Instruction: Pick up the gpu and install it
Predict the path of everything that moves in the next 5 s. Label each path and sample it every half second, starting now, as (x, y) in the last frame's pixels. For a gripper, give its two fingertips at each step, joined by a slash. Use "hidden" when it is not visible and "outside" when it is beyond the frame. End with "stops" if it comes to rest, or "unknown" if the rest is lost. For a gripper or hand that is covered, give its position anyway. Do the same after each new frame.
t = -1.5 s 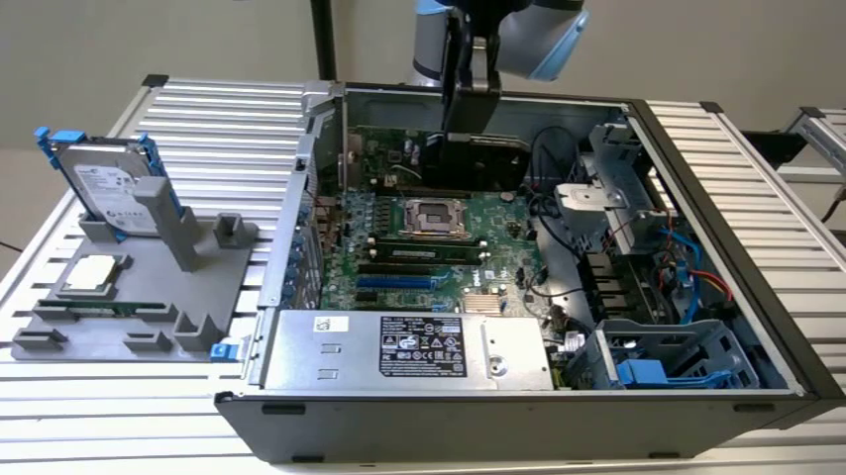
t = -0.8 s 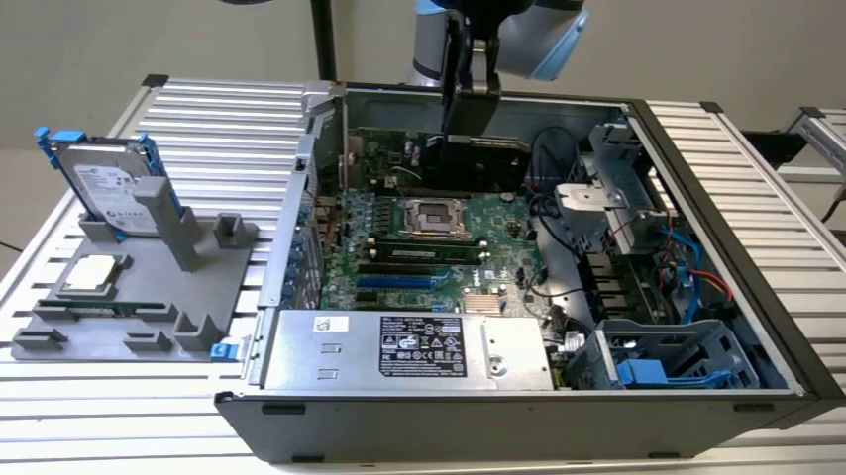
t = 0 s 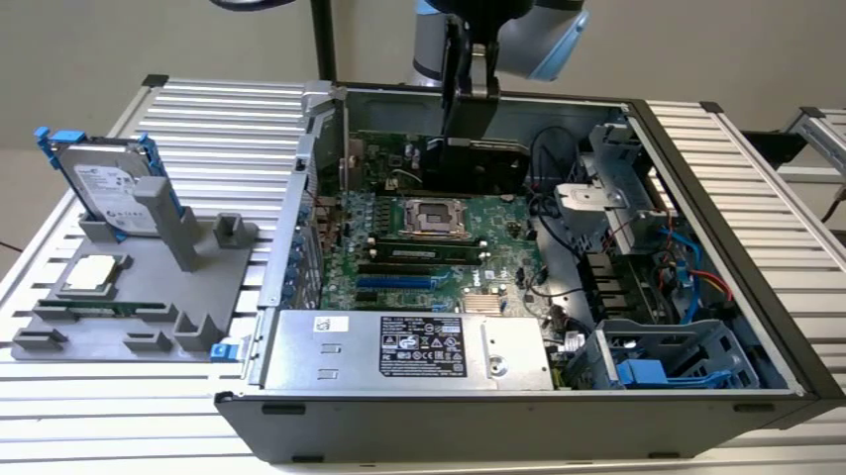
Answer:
graphics card with black cooler: (440, 164) (440, 165) (439, 167) (439, 169) (439, 171) (438, 173) (438, 175) (438, 177) stops
gripper: (452, 159)/(452, 159) (452, 160)/(452, 160) (452, 162)/(452, 162) (451, 165)/(451, 165) (451, 167)/(451, 167) (451, 169)/(451, 169) (450, 171)/(450, 171) (450, 173)/(450, 173) (450, 175)/(450, 175) stops

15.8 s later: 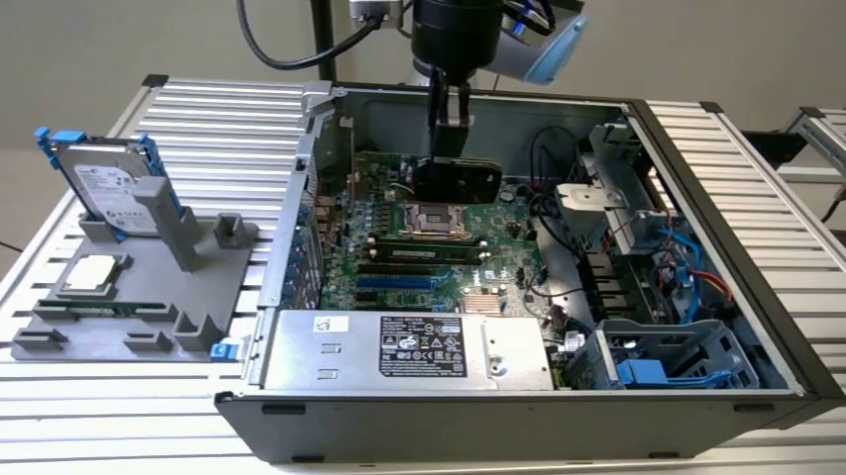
graphics card with black cooler: (428, 178) (428, 180) (427, 181) (427, 183) (427, 185) (427, 186) (427, 188) (426, 191) stops
gripper: (438, 175)/(438, 175) (438, 177)/(438, 177) (438, 179)/(438, 179) (438, 181)/(438, 181) (437, 182)/(437, 182) (437, 184)/(437, 184) (437, 186)/(437, 186) (437, 188)/(437, 188) stops

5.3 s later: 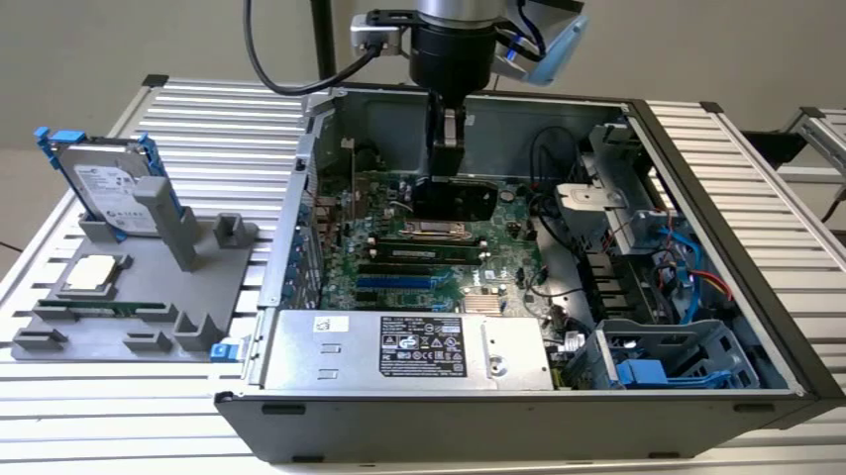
graphics card with black cooler: (426, 197) (426, 197) (426, 197) (426, 198) (426, 198) (425, 199) (425, 201) (424, 204) (423, 209) (424, 216) (424, 222)
gripper: (436, 193)/(436, 193) (436, 194)/(436, 194) (436, 194)/(436, 194) (436, 195)/(436, 195) (436, 195)/(436, 195) (436, 195)/(436, 195) (435, 197)/(435, 197) (434, 202)/(434, 202) (434, 206)/(434, 206) (434, 212)/(434, 212) (435, 220)/(435, 220)

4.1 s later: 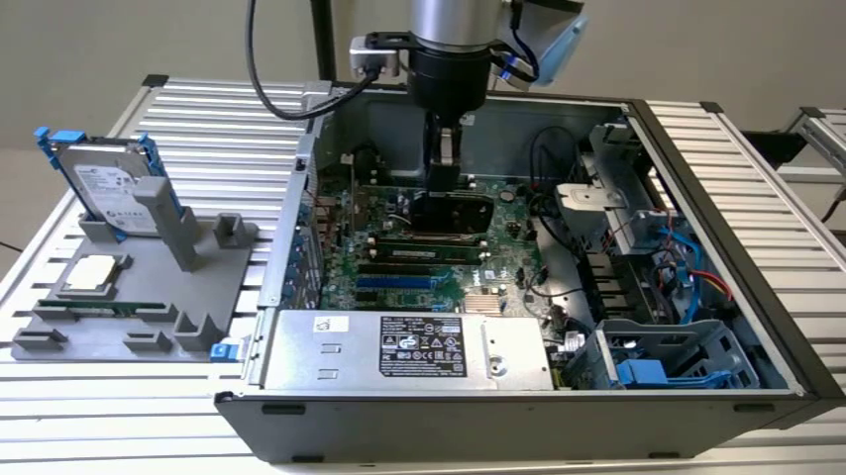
graphics card with black cooler: (423, 210) (424, 217) (424, 223) (424, 226) (424, 229) (424, 232) (424, 235) (422, 239) (418, 243) stops
gripper: (434, 207)/(434, 207) (434, 214)/(434, 214) (435, 222)/(435, 222) (435, 228)/(435, 228) (435, 229)/(435, 229) (435, 229)/(435, 229) (435, 230)/(435, 230) (433, 234)/(433, 234) (428, 238)/(428, 238) stops

